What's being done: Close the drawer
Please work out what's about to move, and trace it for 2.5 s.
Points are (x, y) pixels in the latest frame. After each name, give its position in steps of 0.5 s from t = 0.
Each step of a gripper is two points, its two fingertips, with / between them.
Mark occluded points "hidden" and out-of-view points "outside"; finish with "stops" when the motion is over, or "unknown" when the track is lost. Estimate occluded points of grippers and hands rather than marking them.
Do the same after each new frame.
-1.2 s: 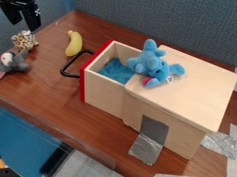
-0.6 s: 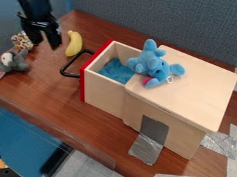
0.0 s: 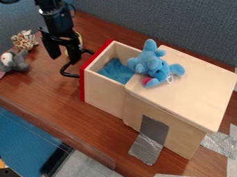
wooden drawer with red front: (113, 77) (114, 77) (119, 79) (137, 87) (154, 95) (156, 96)
black robot gripper: (55, 57)/(74, 62) (67, 67)/(81, 71) (72, 68)/(77, 69) (91, 75)/(96, 76) (107, 81)/(113, 82) (103, 79)/(114, 81)

